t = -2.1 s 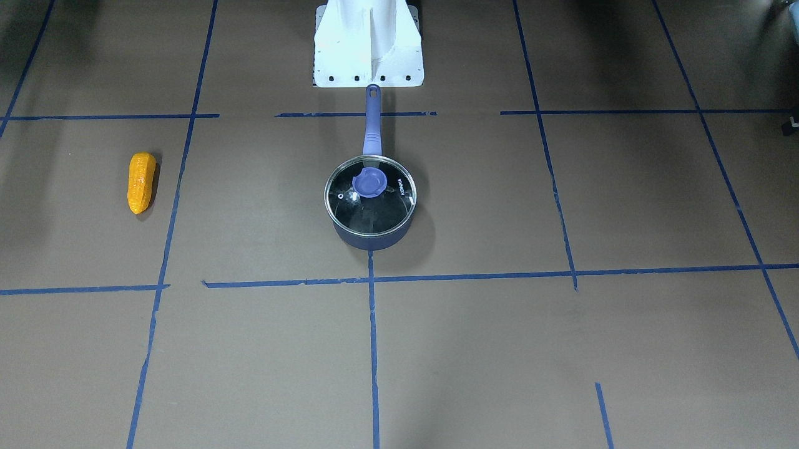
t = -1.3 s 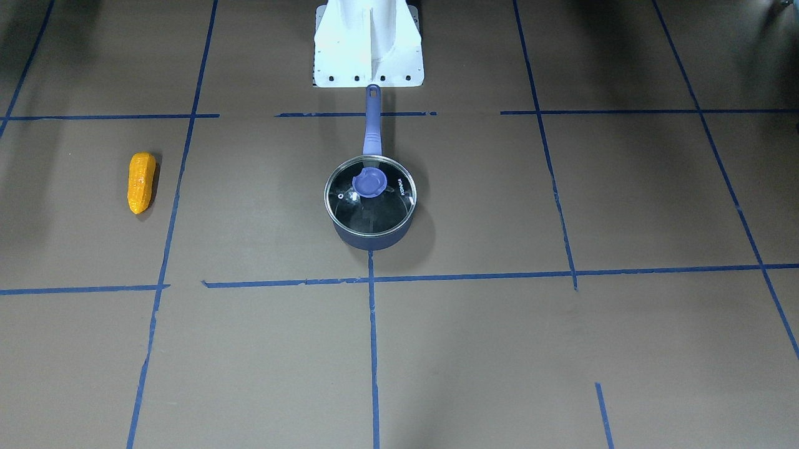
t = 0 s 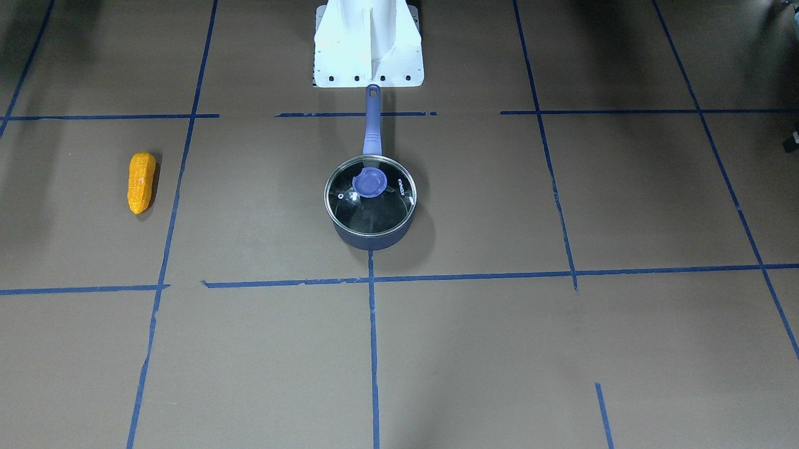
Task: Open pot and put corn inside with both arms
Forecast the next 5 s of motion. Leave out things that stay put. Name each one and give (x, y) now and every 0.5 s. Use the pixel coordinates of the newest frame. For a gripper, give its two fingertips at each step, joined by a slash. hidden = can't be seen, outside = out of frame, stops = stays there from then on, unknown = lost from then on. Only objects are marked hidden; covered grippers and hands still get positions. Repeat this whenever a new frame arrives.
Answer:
glass lid with blue knob: (371, 195) (371, 195) (371, 195) (371, 195) (371, 195) (371, 195) (371, 195) (370, 189) (400, 187) (461, 188) (523, 190)
robot's left gripper: outside/(784, 149) (704, 156)/(658, 151) (505, 139)/(458, 139) (417, 158)/(368, 166) (390, 169)/(343, 183) (386, 175)/(341, 190) (391, 181)/(347, 196) (383, 183)/(351, 193) (426, 160)/(392, 169) (522, 161)/(491, 163) (538, 182)/(509, 185)

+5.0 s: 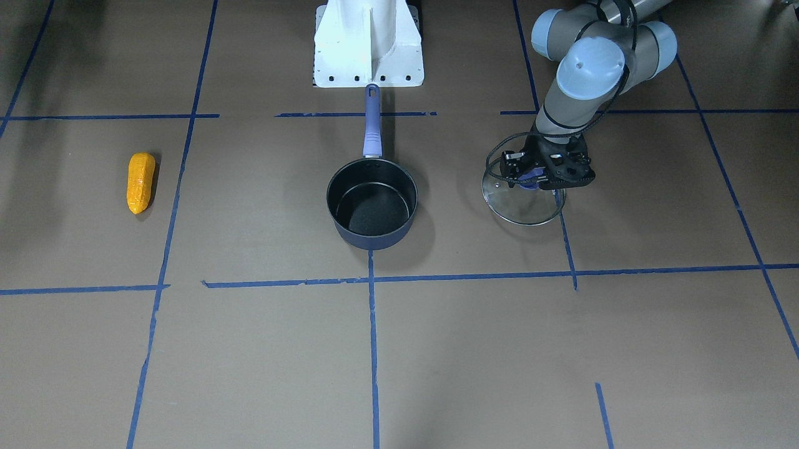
yellow corn cob: (141, 182) (141, 182) (141, 182) (141, 182) (141, 182) (176, 179) (218, 176) (266, 177) (330, 186) (352, 197) (371, 208)
robot's left gripper: (538, 183)/(509, 186) (543, 182)/(508, 186) (579, 176)/(538, 182) (636, 170)/(594, 173) (640, 168)/(598, 171) (641, 167)/(598, 171) stops
robot's right gripper: outside outside (52, 170)/(8, 177) (132, 175)/(89, 176) (156, 181)/(117, 182) (159, 186)/(133, 187) (185, 177)/(168, 179) (305, 176)/(287, 177) (370, 188)/(351, 187) (380, 193)/(361, 192) (373, 183)/(329, 181)

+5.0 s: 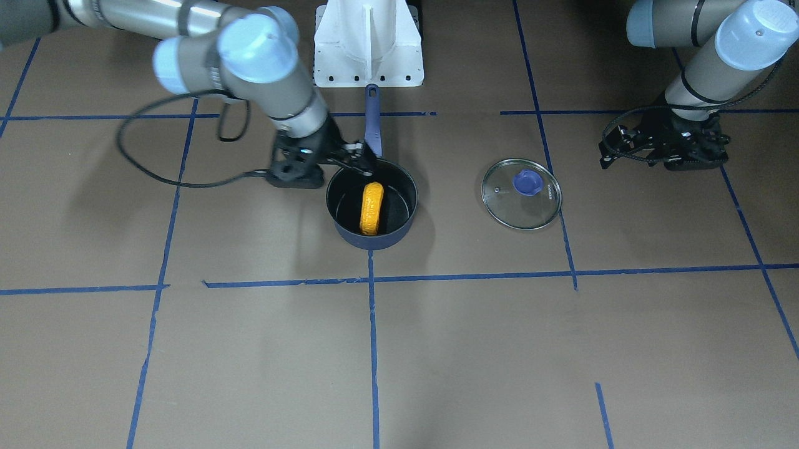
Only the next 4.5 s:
robot's left gripper: (646, 164)/(603, 166) (712, 170)/(665, 165) outside/(791, 168) outside outside outside outside stops
robot's right gripper: (371, 182)/(327, 181) (205, 171)/(160, 172) (19, 155)/outside outside outside outside outside outside stops

